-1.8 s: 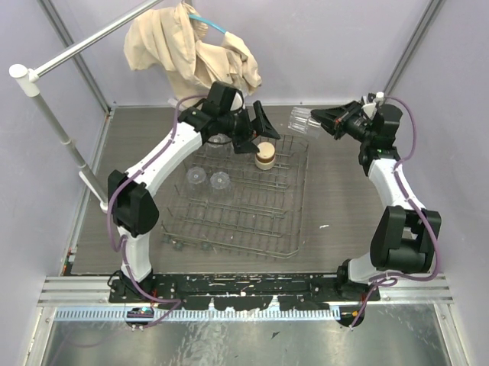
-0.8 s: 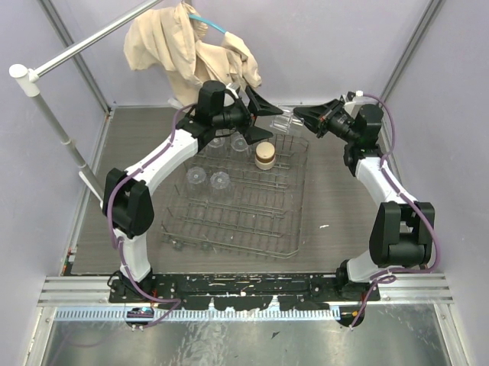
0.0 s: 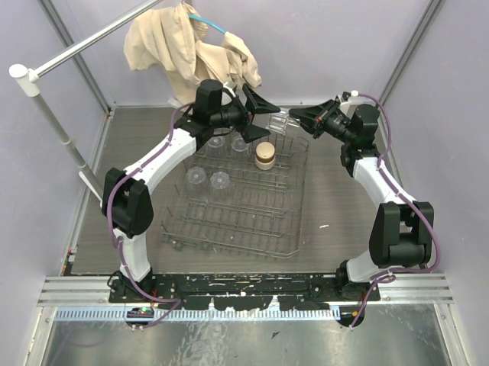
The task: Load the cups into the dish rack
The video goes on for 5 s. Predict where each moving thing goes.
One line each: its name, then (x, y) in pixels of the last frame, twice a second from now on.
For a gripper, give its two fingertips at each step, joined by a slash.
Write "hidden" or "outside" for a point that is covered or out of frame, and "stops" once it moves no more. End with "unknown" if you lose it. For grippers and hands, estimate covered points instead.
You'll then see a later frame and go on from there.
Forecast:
clear plastic cup: (281, 122) (278, 123) (271, 134) (263, 146) (252, 174) (242, 181) hidden hidden hidden hidden hidden
robot's left gripper: (270, 132)/(279, 110) (271, 128)/(277, 112) (270, 129)/(277, 114) (250, 147)/(264, 137) (241, 171)/(259, 170) (232, 177)/(250, 178) (232, 181)/(250, 182) (234, 178)/(252, 180) (236, 178)/(254, 181) (236, 184)/(254, 188) (234, 186)/(255, 191)
robot's right gripper: (289, 112)/(289, 113) (286, 112)/(286, 113) (287, 110)/(285, 119) (310, 124)/(316, 135) (315, 136)/(325, 146) (316, 137)/(326, 147) (317, 138)/(327, 148) (317, 138)/(327, 148) (317, 139)/(327, 148) stops

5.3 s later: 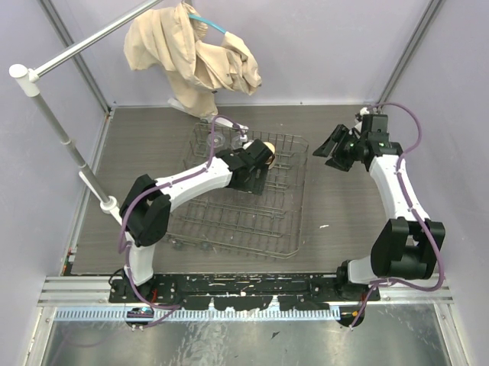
clear plastic cup: hidden (244, 187) (246, 186) (249, 182) (254, 172) (255, 166) stops
wire dish rack: (238, 194) (238, 194) (239, 192) (242, 187) (248, 176) (248, 171) stops
robot's left gripper: (231, 185)/(255, 191) (207, 144)/(234, 144) (158, 153)/(185, 148) (153, 153)/(179, 146) (157, 152)/(181, 145) (158, 149)/(183, 141) (160, 145)/(184, 137) (144, 147)/(169, 143) (130, 170)/(154, 164) (134, 188)/(158, 182) (142, 178)/(165, 175)
robot's right gripper: (314, 154)/(325, 163) (302, 171)/(316, 177) (305, 164)/(315, 168) (306, 155)/(307, 155) (309, 140)/(311, 140) (304, 130)/(318, 135) (307, 118)/(331, 128) (310, 130)/(335, 139) (308, 133)/(333, 142) (306, 137)/(331, 146) (310, 148)/(336, 157)

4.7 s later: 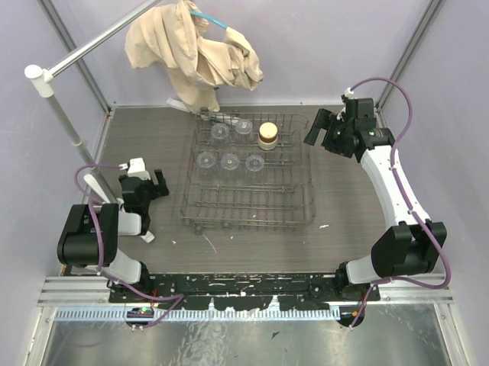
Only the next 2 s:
robot's left gripper: (139, 182)/(162, 177) (145, 176)/(168, 174) stops
robot's right gripper: (306, 141)/(331, 150) (326, 151)/(351, 161) (331, 172)/(355, 181) (327, 182)/(351, 187) (319, 178)/(343, 180)

